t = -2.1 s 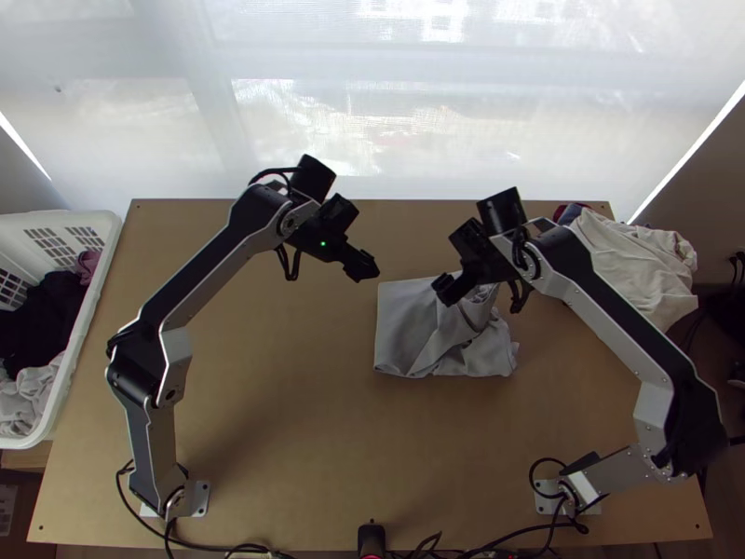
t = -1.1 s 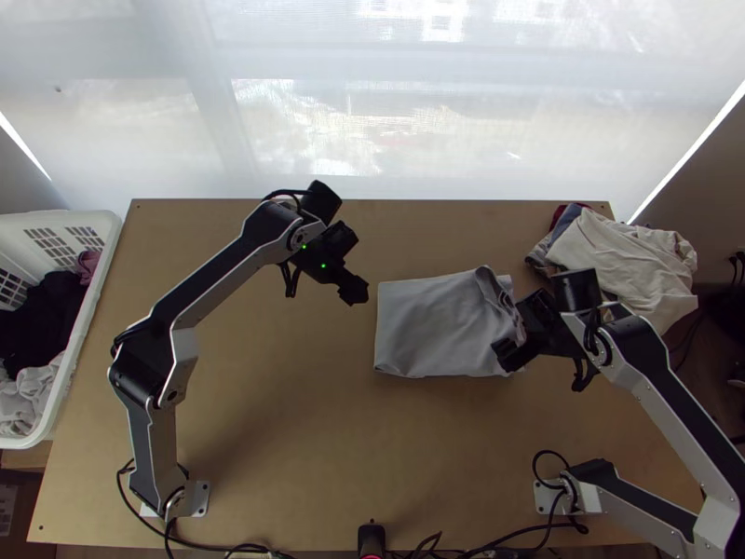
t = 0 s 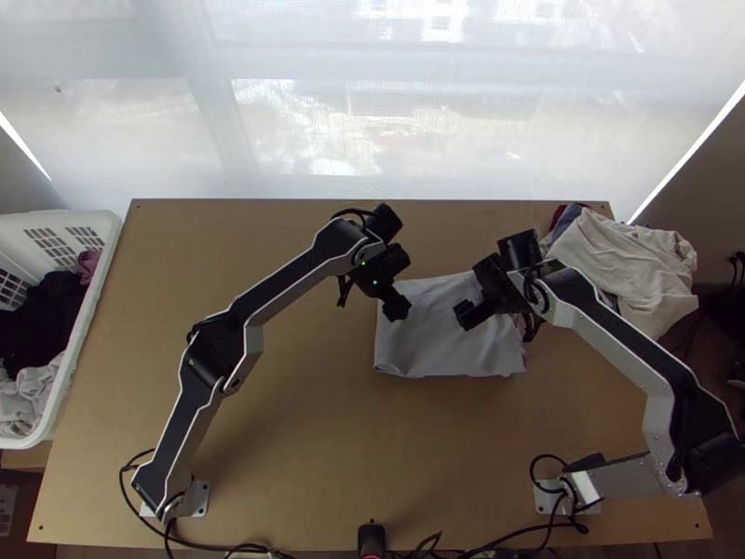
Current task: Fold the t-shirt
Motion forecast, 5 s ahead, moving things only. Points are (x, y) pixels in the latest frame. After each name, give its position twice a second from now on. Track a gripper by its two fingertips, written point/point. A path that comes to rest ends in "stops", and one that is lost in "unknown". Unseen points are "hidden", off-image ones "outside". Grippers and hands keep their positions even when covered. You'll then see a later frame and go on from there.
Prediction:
grey t-shirt: (447, 325) (448, 330) (447, 328) (446, 328) (446, 328) (446, 328) (464, 306) (488, 277) (511, 249) (658, 208) (680, 226)
robot's left gripper: (385, 296)/(406, 321) (382, 312)/(402, 336) (374, 296)/(395, 323) (344, 265)/(368, 293) (275, 253)/(305, 279) (237, 264)/(271, 287) (227, 271)/(262, 294) (218, 275)/(254, 297) (212, 273)/(248, 294) (201, 276)/(238, 296) (188, 281)/(226, 300)
robot's right gripper: (452, 313)/(484, 292) (460, 322)/(492, 305) (455, 309)/(488, 284) (460, 379)/(479, 337) (450, 395)/(462, 353) (440, 383)/(451, 343) (444, 347)/(447, 340) (449, 303)/(452, 299) (517, 233)/(522, 229) (676, 181)/(683, 179) (692, 209)/(698, 208)

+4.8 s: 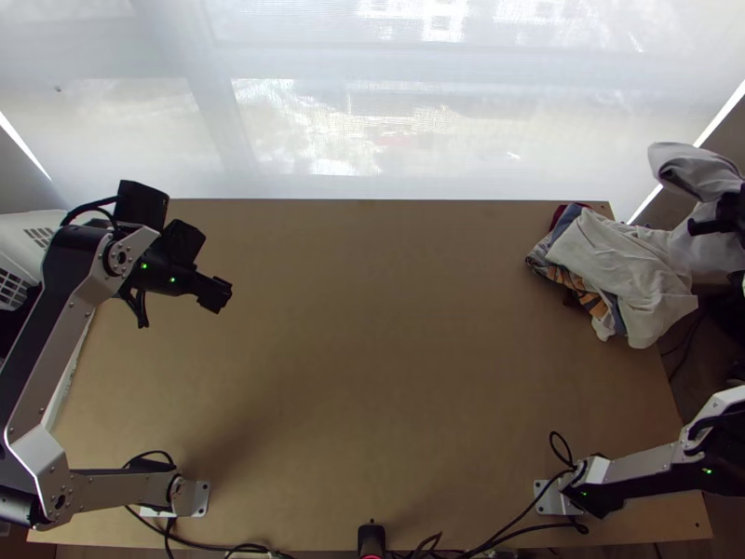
grey t-shirt: (704, 210) (644, 252) (639, 251) stops
robot's left gripper: (194, 280)/(232, 299) (182, 280)/(220, 297) (174, 285)/(214, 302) (174, 291)/(213, 307) (173, 298)/(212, 314) (169, 301)/(208, 317) (169, 298)/(208, 315) (150, 277)/(194, 294) (99, 278)/(155, 288) (68, 343)/(124, 332) (109, 365)/(154, 352)
robot's right gripper: (719, 182)/(726, 180) (633, 241)/(638, 239) (595, 270)/(628, 263) (610, 253)/(658, 245) (601, 220)/(647, 215) (590, 254)/(629, 253) (585, 269)/(624, 269) (587, 217)/(633, 214) (531, 250)/(581, 238) (531, 308)/(582, 300) (541, 339)/(588, 339)

